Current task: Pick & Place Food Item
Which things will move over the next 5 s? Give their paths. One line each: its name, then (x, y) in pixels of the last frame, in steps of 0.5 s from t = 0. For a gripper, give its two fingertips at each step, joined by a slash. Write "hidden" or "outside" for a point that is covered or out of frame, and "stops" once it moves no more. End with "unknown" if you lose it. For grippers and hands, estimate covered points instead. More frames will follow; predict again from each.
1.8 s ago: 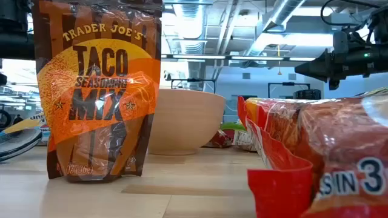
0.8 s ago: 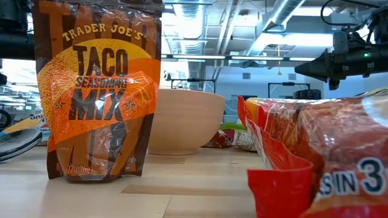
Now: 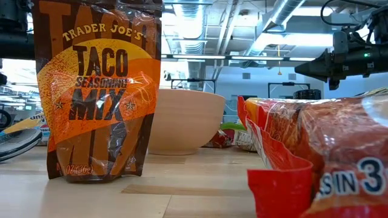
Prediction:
robot's left gripper: (108, 51)/(108, 51) (95, 8)/(95, 7) outside outside outside outside outside stops
robot's right gripper: (294, 70)/(294, 71) (294, 70)/(294, 70) (304, 27)/(304, 28) (316, 1)/(316, 1) (308, 5)/(308, 5) (313, 27)/(313, 27) (335, 32)/(335, 32) (349, 44)/(349, 44) (363, 59)/(363, 59) (357, 74)/(357, 74) (342, 87)/(342, 87)

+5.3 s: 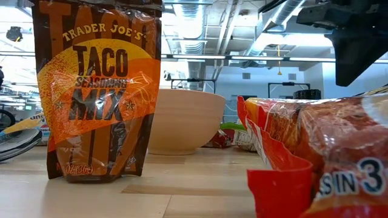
robot's right gripper: (339, 86)/(341, 86) (330, 86)/(349, 88) (325, 104)/(342, 102) (322, 112)/(336, 111) (320, 112)/(334, 111) (324, 116)/(334, 115) (330, 115)/(332, 115) (348, 112)/(348, 112) (372, 109)/(372, 109) (373, 112)/(387, 108) (358, 109)/(374, 106)

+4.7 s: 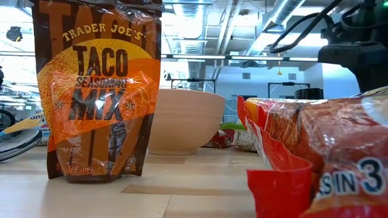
yellow ramen packet: hidden hidden hidden hidden hidden hidden (367, 116) (362, 90) (357, 83) (354, 82) (346, 78)
robot's right gripper: (370, 112)/(386, 108) (357, 109)/(370, 106) (358, 118)/(371, 115) (358, 118)/(369, 116) (359, 122)/(367, 121) (365, 131)/(368, 130) (363, 110)/(363, 110) (365, 64)/(365, 64) (374, 56)/(374, 56) (371, 57)/(371, 57) (365, 55)/(365, 55)

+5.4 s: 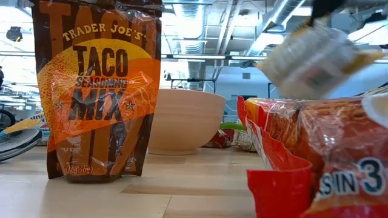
yellow ramen packet: (314, 62) (270, 39) (256, 29) (260, 28) (265, 30) (259, 49) (259, 72) (258, 92) (264, 107) hidden hidden
robot's right gripper: (310, 27)/(310, 27) (266, 2)/(266, 2) outside (253, 5)/(253, 5) (266, 7)/(266, 7) (261, 28)/(261, 28) (258, 54)/(258, 54) (259, 76)/(259, 76) (264, 89)/(264, 89) (272, 99)/(272, 99) (289, 102)/(289, 102)

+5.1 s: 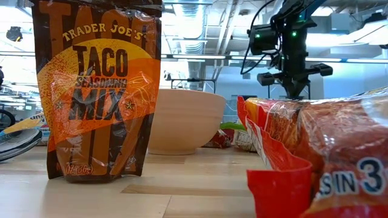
robot's left gripper: outside outside outside outside outside outside outside outside outside (154, 26)/(154, 26) (130, 47)/(130, 47)
robot's right gripper: (292, 102)/(292, 102) (296, 103)/(296, 103) (303, 103)/(304, 103) (304, 103)/(310, 101) (303, 101)/(309, 100) (294, 95)/(299, 93) (287, 95)/(292, 94) (261, 65)/(265, 66) (258, 36)/(261, 39) (260, 26)/(263, 30) (260, 26)/(263, 29)

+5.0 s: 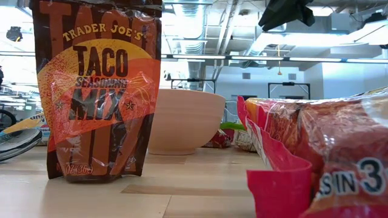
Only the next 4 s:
yellow and white snack pouch: (33, 124) (33, 124) (33, 124) (33, 124) (33, 124) (36, 126) (43, 130) (48, 132) (48, 132)
robot's left gripper: (130, 47)/(130, 47) (83, 82)/(83, 82) (43, 96)/(43, 96) (39, 97)/(42, 96) (49, 100)/(52, 96) (34, 113)/(35, 110) (61, 108)/(62, 105) (51, 109)/(52, 107) (33, 114)/(36, 112)

